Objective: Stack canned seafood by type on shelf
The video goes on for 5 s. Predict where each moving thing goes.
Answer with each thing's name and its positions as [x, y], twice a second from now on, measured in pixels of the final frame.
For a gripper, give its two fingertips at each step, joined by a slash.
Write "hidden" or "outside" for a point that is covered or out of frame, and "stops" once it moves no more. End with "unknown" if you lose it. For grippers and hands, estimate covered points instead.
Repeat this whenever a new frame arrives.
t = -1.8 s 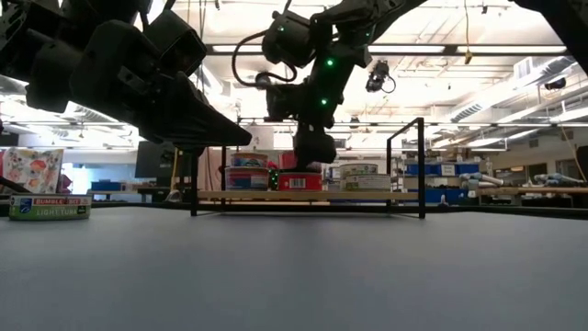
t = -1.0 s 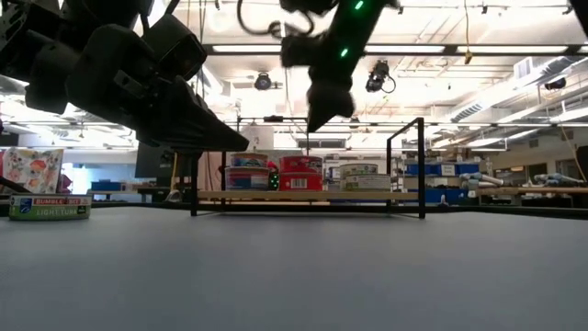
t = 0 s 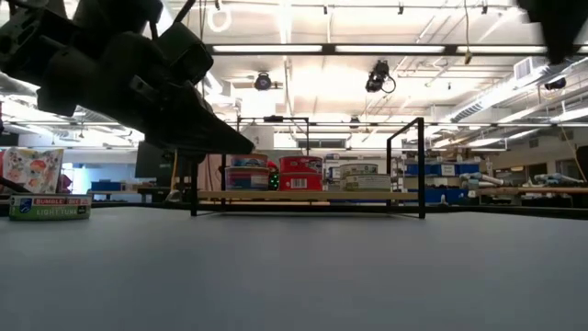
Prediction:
blue Wild Planet can: hidden hidden hidden hidden hidden hidden [579, 194] [478, 189] [378, 183] [311, 208] [298, 218]
robot's left gripper: [250, 148]/[250, 148] [257, 152]/[257, 152] [257, 157]/[257, 157] [257, 157]/[257, 157] [257, 157]/[257, 157] [257, 156]/[257, 156] [257, 146]/[256, 146] [240, 142]/[240, 141] [229, 133]/[229, 133] [217, 128]/[217, 128] [212, 122]/[212, 122]
robot's right gripper: [556, 47]/[558, 63] outside outside outside outside outside outside [454, 153]/[454, 153] [366, 133]/[367, 133] [320, 116]/[321, 116] [338, 131]/[336, 139]

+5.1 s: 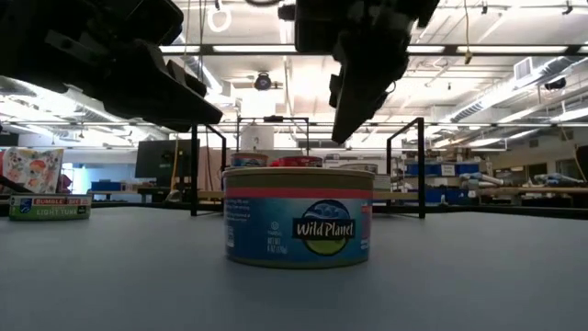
blue Wild Planet can: [298, 218] [298, 218] [298, 218] [300, 218] [314, 215] [305, 212] [301, 210] [302, 210] [302, 210] [300, 209] [283, 197]
robot's left gripper: [216, 117]/[215, 116] [219, 119]/[219, 119] [221, 120]/[220, 120] [221, 120]/[220, 120] [221, 120]/[220, 120] [220, 123]/[219, 123] [210, 122]/[208, 122] [247, 122]/[234, 125] [262, 159]/[248, 167] [280, 195]/[269, 205] [267, 187]/[266, 187]
robot's right gripper: [342, 130]/[338, 140] [325, 137]/[325, 138] [340, 168]/[340, 169] [329, 180]/[328, 181] [318, 186]/[318, 187] [310, 191]/[310, 192] [308, 189]/[308, 190] [314, 155]/[316, 161] [337, 70]/[338, 81] stops

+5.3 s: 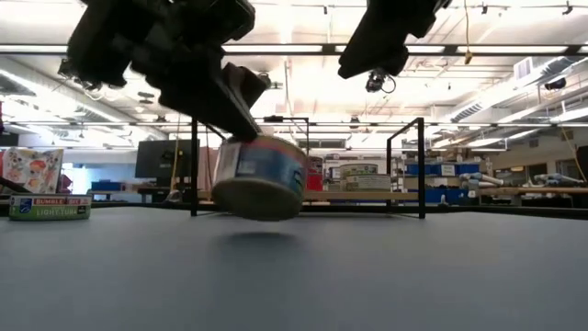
blue Wild Planet can: [260, 178] [272, 166] [281, 155] [285, 139] [287, 131] [280, 130] [259, 122] [246, 122] [246, 135] [248, 144] [247, 151]
robot's left gripper: [255, 135]/[254, 135] [275, 121]/[275, 121] [286, 111]/[286, 111] [288, 88]/[288, 88] [288, 85]/[288, 84] [248, 63]/[244, 57] [184, 42]/[178, 34] [179, 49]/[172, 41] stops
robot's right gripper: [343, 65]/[342, 76] [332, 106]/[326, 108] [317, 129]/[315, 105] [306, 143]/[304, 109] [298, 129]/[296, 107] [291, 132]/[291, 109] [263, 114]/[265, 93] [245, 128]/[245, 108] [249, 136]/[248, 117] [250, 144]/[249, 126] [251, 160]/[250, 138]

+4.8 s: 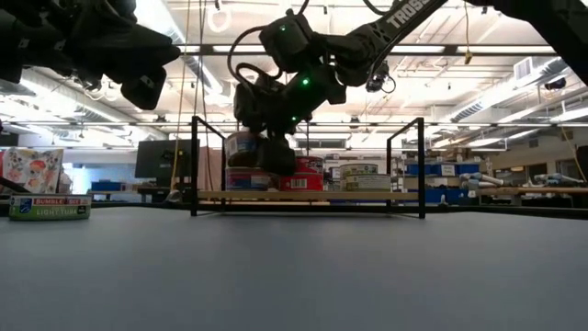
robot's left gripper: [177, 50]/[170, 42] [172, 47]/[165, 38] [172, 50]/[164, 42] [171, 50]/[164, 42] [169, 63]/[162, 56] [166, 68]/[158, 60] [132, 119]/[131, 119] [66, 168]/[64, 168] [66, 190]/[65, 192] [60, 198]/[57, 203] [60, 197]/[55, 207]
robot's right gripper: [250, 156]/[249, 138] [250, 162]/[253, 134] [247, 154]/[254, 132] [248, 153]/[255, 134] [259, 141]/[259, 140] [263, 141]/[263, 141] [233, 143]/[233, 143] [247, 158]/[247, 158] [290, 129]/[290, 129] [293, 119]/[293, 119] [293, 120]/[293, 120]

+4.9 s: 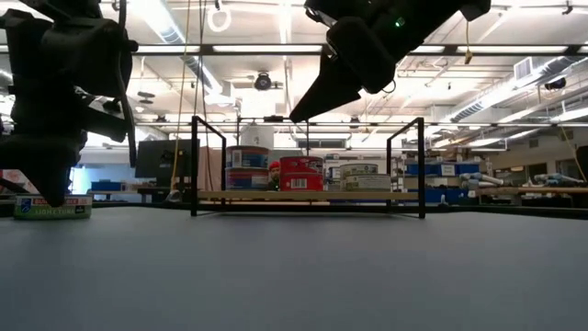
green Bumble Bee tuna can: [53, 207] [54, 207] [64, 205] [102, 199] [127, 201] [135, 211] [136, 211] [155, 212] [208, 212] [252, 214] [286, 214]
robot's left gripper: [60, 197]/[56, 207] [59, 198]/[56, 204] [59, 200]/[59, 200] [103, 180]/[103, 180] [135, 189]/[135, 189] [147, 170]/[147, 170] [84, 193]/[84, 193] [118, 206]/[118, 206] [157, 213]/[157, 213] [199, 214]/[199, 214] [244, 221]/[244, 221]
robot's right gripper: [293, 119]/[293, 119] [293, 119]/[293, 119] [293, 119]/[293, 119] [296, 117]/[296, 117] [309, 99]/[309, 99] [321, 98]/[321, 98] [327, 102]/[327, 102] [327, 102]/[327, 102] [334, 103]/[334, 103] [334, 103]/[334, 103] [319, 113]/[319, 115]

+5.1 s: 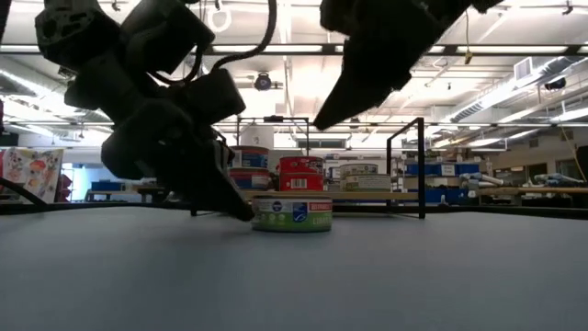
green Bumble Bee tuna can: [292, 214] [295, 214] [292, 213] [290, 212] [288, 212] [298, 209] [301, 190] [305, 187] [311, 188] stops
robot's left gripper: [248, 217]/[248, 217] [242, 171]/[242, 171] [237, 171]/[237, 171] [237, 171]/[237, 171] [237, 171]/[237, 171] [242, 153]/[242, 153] [242, 140]/[241, 140] [240, 142]/[240, 142] stops
robot's right gripper: [318, 124]/[318, 127] [324, 177]/[316, 171] [321, 212]/[314, 204] [314, 207]/[308, 197] [310, 208]/[305, 200] [309, 200]/[309, 200] [296, 137]/[296, 137] [304, 149]/[304, 150] [311, 108]/[317, 123] [320, 129]/[331, 139] [305, 154]/[315, 152]

